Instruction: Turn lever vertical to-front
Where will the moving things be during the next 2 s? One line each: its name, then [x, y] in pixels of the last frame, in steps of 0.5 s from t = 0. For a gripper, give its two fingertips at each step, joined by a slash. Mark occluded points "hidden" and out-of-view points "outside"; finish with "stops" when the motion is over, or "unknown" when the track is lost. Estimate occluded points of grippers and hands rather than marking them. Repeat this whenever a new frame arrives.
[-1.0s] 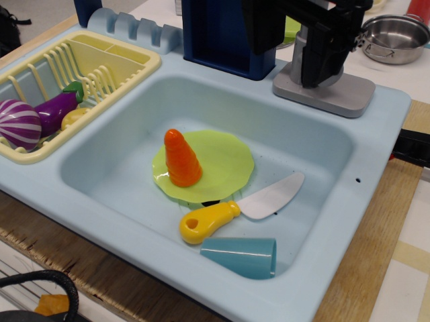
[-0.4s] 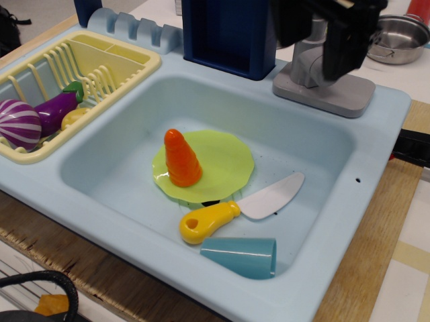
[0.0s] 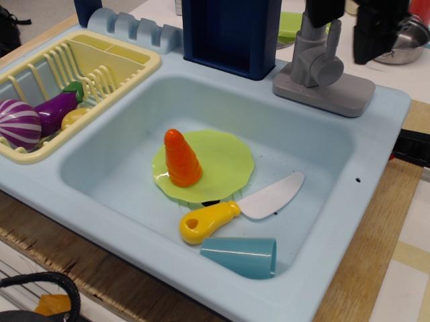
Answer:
gray faucet lever: [328, 63] [328, 63] [327, 63] [322, 68] [321, 74]
black robot gripper: [317, 27]/[361, 64] [320, 29]/[348, 54] [317, 36]/[329, 46] [282, 75]/[294, 82] [254, 149]/[264, 154]

